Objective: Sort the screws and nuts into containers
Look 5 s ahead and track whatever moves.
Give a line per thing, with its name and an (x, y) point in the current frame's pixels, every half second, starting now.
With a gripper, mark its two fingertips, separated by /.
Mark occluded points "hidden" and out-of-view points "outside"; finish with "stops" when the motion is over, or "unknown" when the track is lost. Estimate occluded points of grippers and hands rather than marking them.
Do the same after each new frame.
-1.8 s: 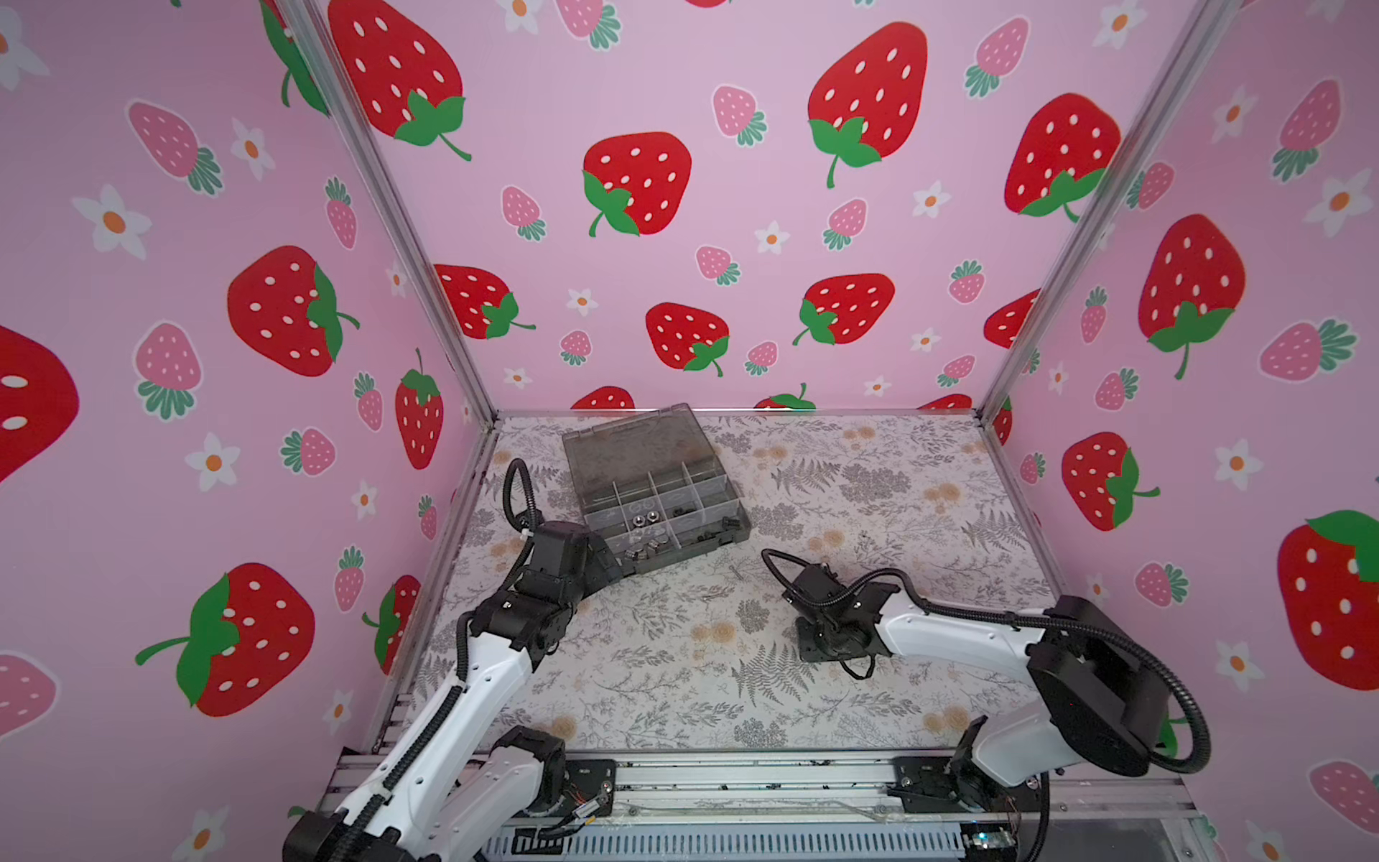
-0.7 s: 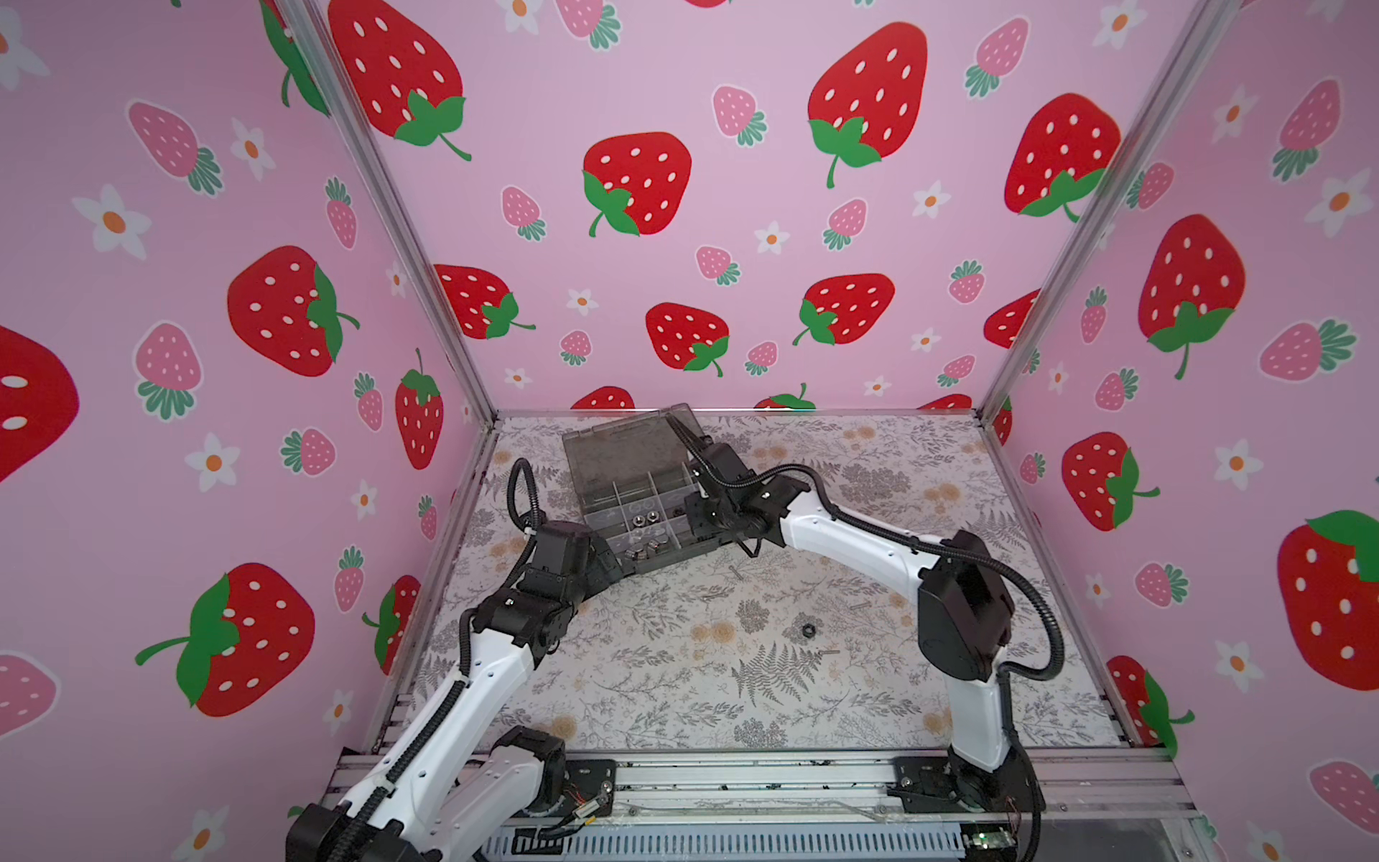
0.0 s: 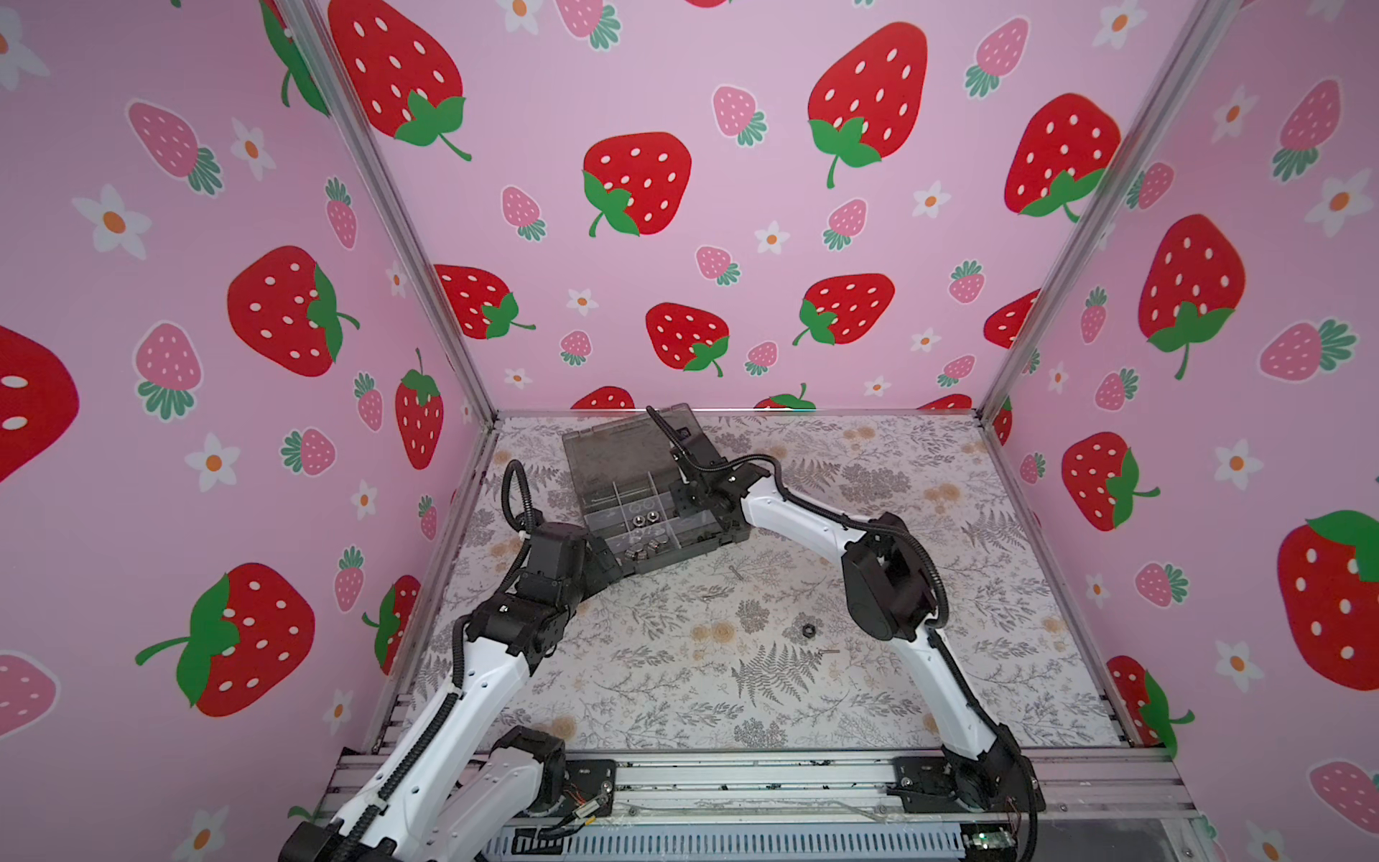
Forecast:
robot's right gripper: (680, 490)/(692, 486) (677, 483)/(695, 476) (724, 508)/(749, 503) (781, 585)/(810, 583) (793, 621)/(820, 619) (797, 631)/(818, 629) (798, 630)/(814, 629) (801, 632)/(813, 630) (773, 598)/(784, 596) (698, 496)/(709, 493) (677, 491)/(687, 487)

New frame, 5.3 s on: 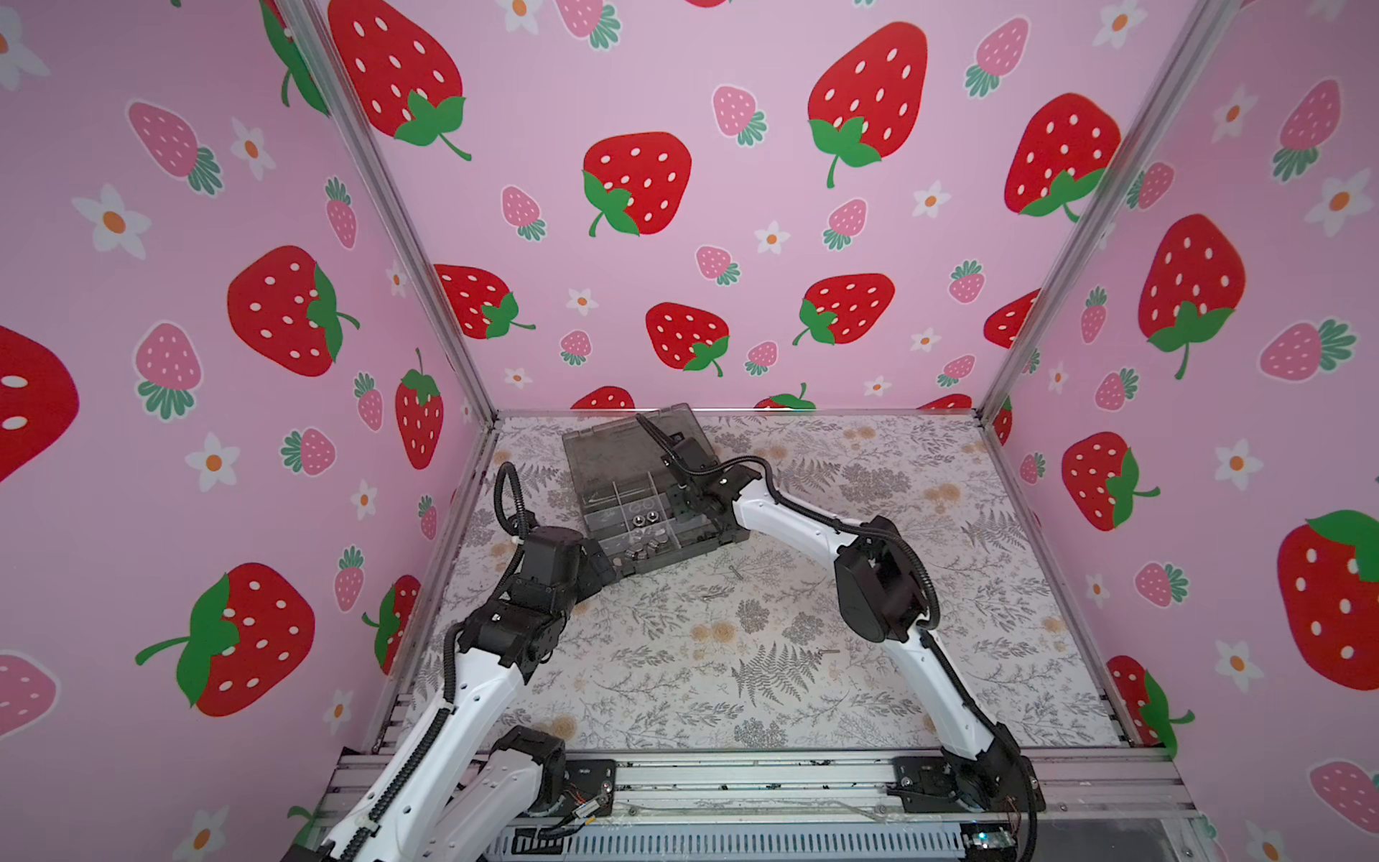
robot's left gripper: (545, 581)/(597, 551) (554, 575)/(607, 551) (613, 572)/(666, 558) (703, 571)/(750, 568) (728, 572)/(756, 570) (727, 578)/(748, 577) (729, 574)/(747, 574) (730, 576)/(739, 577) stops
robot's right gripper: (679, 495)/(695, 488) (681, 484)/(719, 470) (765, 513)/(819, 507) (842, 527)/(898, 537) (849, 530)/(905, 543) (845, 535)/(899, 547) stops

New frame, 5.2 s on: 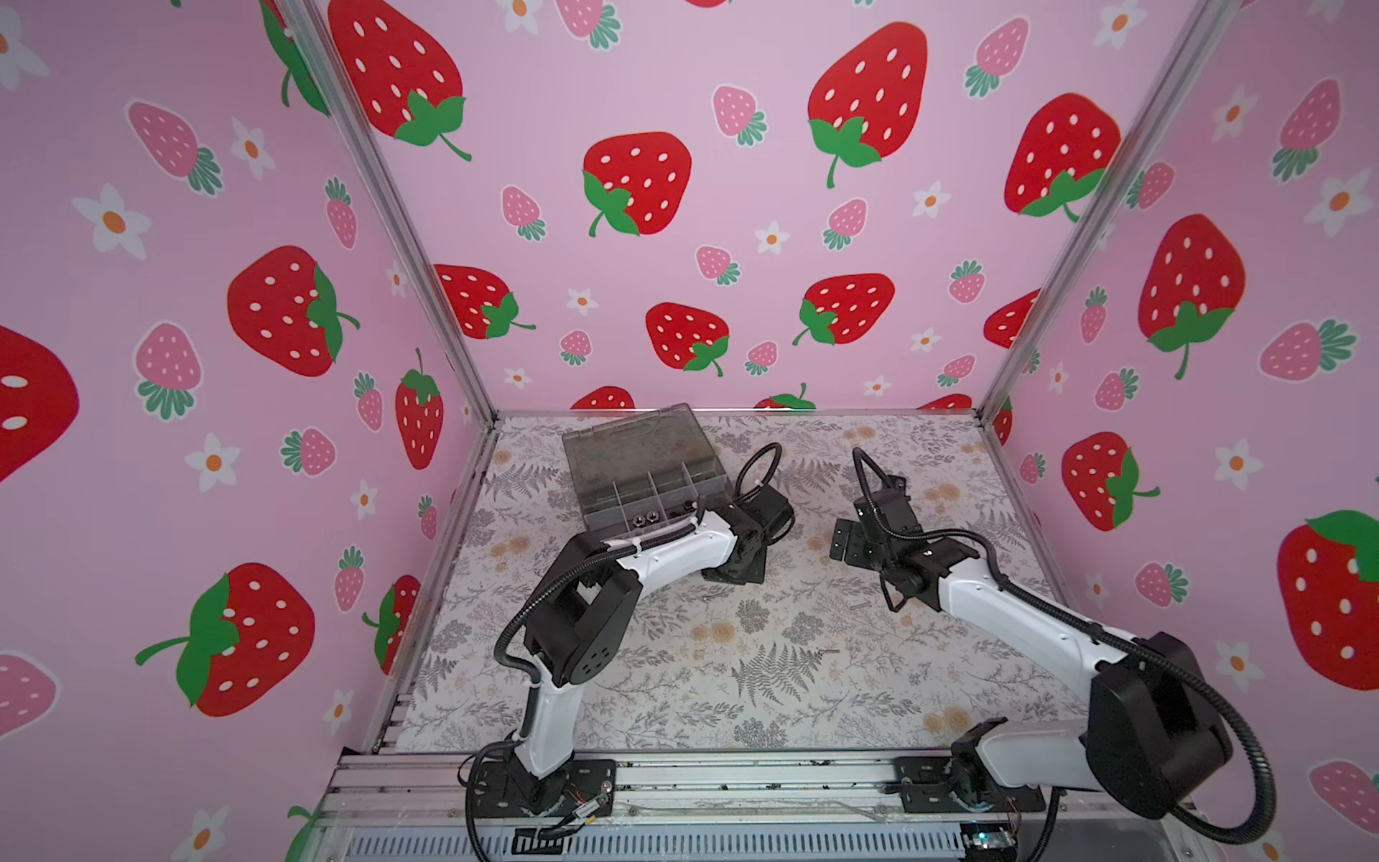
robot's left gripper: (734, 574)/(736, 574) (738, 556)/(740, 556) (720, 494)/(722, 494) (712, 481)/(714, 481) (711, 479)/(725, 479) (714, 511)/(735, 516) (708, 591)/(723, 601) stops

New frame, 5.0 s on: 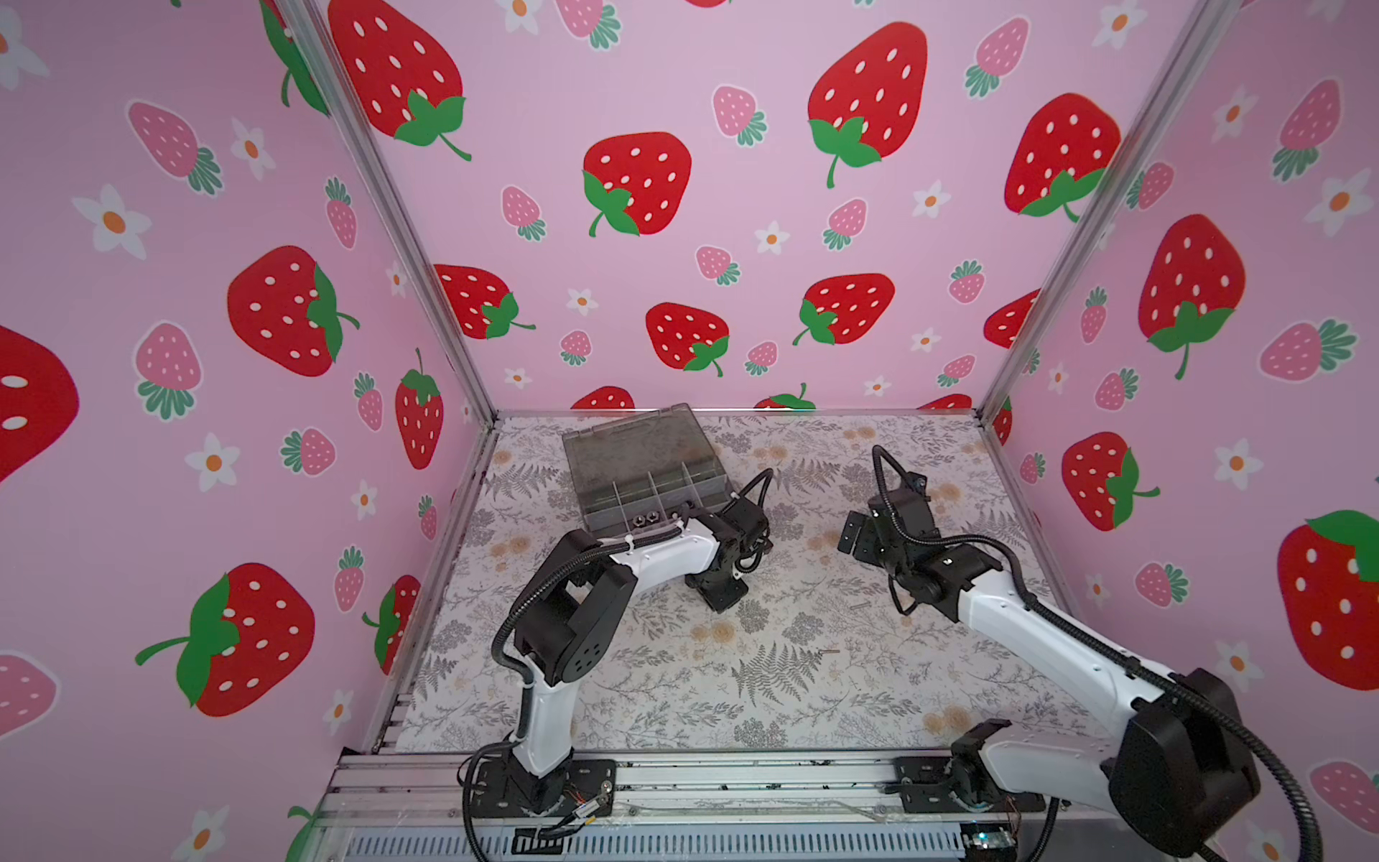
robot's left gripper: (713, 590)/(723, 603) (710, 595)/(717, 603) (715, 600)/(716, 602) (716, 595)/(717, 596) (730, 544)/(732, 545) (725, 488)/(727, 489) (716, 485)/(718, 486) (711, 483)/(723, 493) (730, 477)/(746, 489) (789, 570)/(804, 587) (839, 626)/(847, 641)
robot's right gripper: (849, 524)/(903, 541) (859, 524)/(914, 543) (862, 523)/(916, 543) (864, 522)/(918, 542) (867, 518)/(921, 539) (867, 519)/(922, 541) (867, 518)/(921, 540) (867, 519)/(922, 540) (869, 518)/(924, 540) (894, 519)/(946, 546) (925, 537)/(977, 569)

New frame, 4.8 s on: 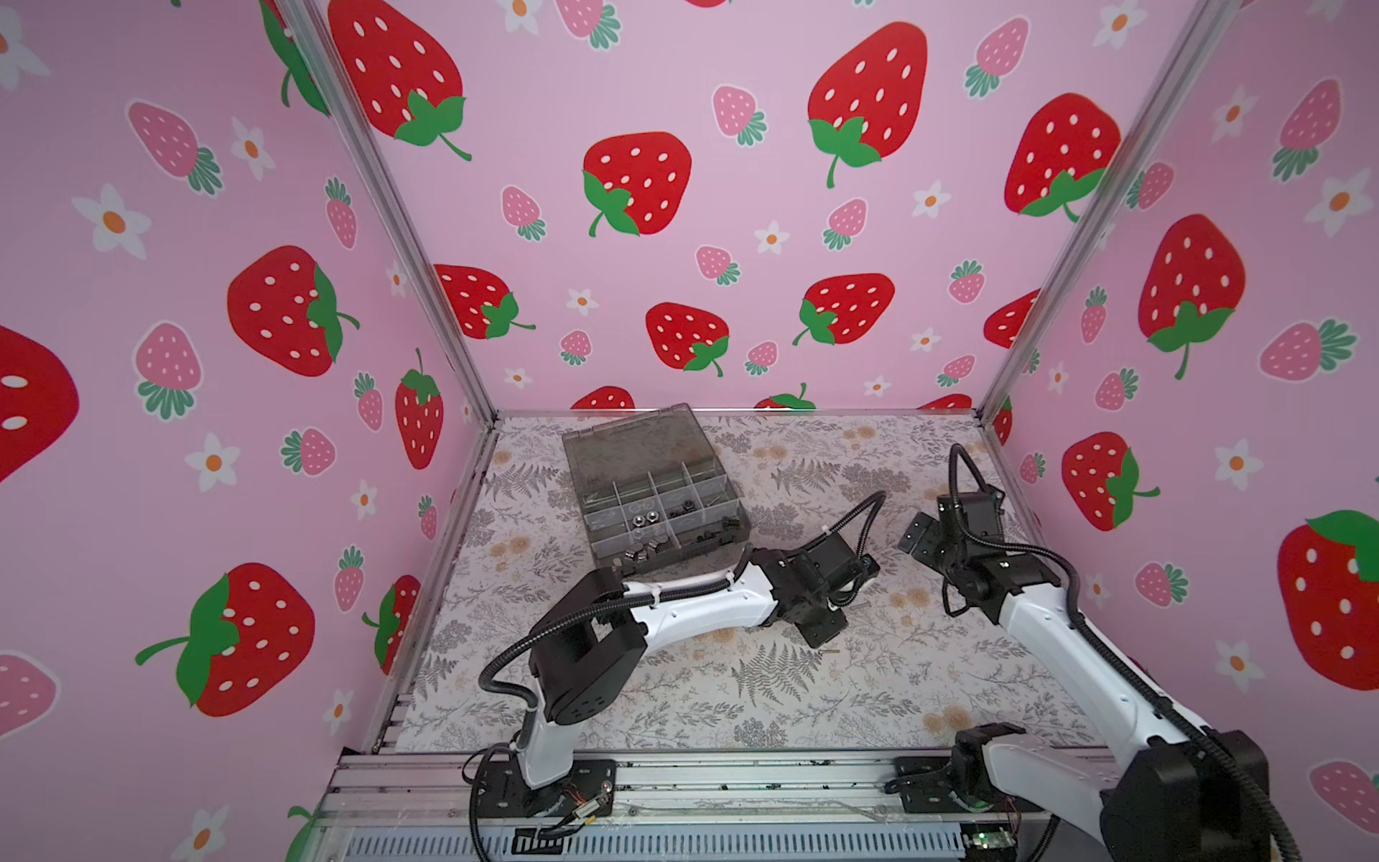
robot's left gripper: (822, 610)/(833, 626) (845, 649)/(851, 663) (835, 645)/(840, 657) (828, 648)/(833, 660) (832, 652)/(835, 658) (825, 644)/(826, 646) (824, 645)/(825, 647) (811, 611)/(812, 613) (763, 544)/(765, 545) (718, 479)/(720, 480) (716, 481)/(717, 482)
robot's right gripper: (915, 530)/(967, 560) (938, 542)/(990, 576) (945, 548)/(996, 582) (947, 546)/(998, 581) (950, 544)/(1000, 579) (952, 541)/(1003, 577) (952, 541)/(1003, 577) (949, 540)/(999, 576) (943, 541)/(992, 575) stops

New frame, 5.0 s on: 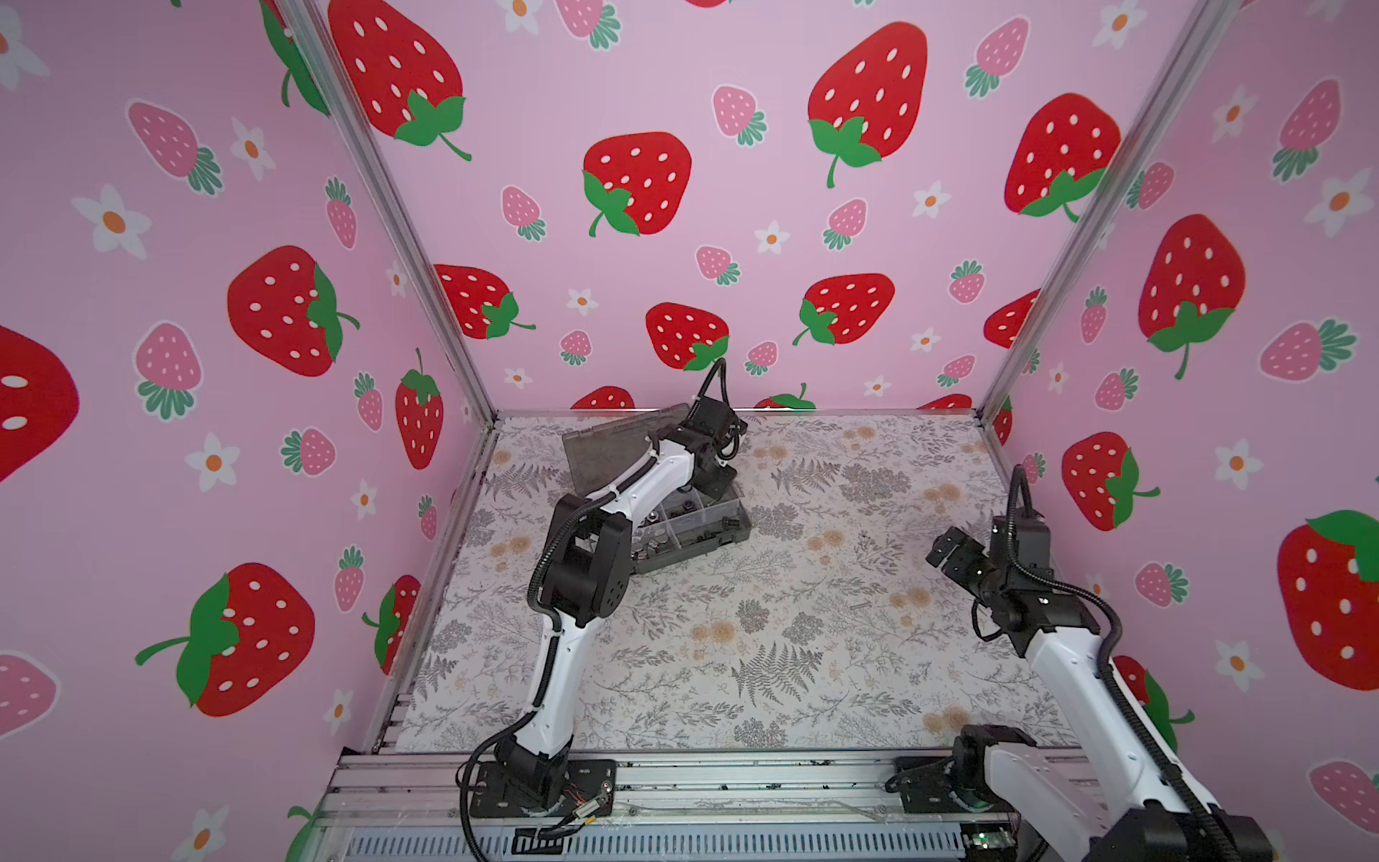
robot's left gripper: (716, 481)/(717, 482) (713, 478)/(722, 484) (689, 462)/(722, 474) (640, 508)/(689, 509) (617, 544)/(666, 537) (611, 554)/(659, 545) (611, 554)/(659, 545) (615, 557)/(663, 549) (611, 560)/(665, 549) (602, 564)/(657, 553) (590, 570)/(646, 556)
robot's right gripper: (938, 541)/(986, 575) (934, 542)/(982, 575) (891, 559)/(937, 581) (862, 592)/(896, 606) (856, 603)/(886, 616) (844, 600)/(871, 609) (843, 600)/(865, 607) (844, 595)/(857, 599) (842, 596)/(845, 597) (834, 598)/(837, 599) (811, 579)/(813, 579)

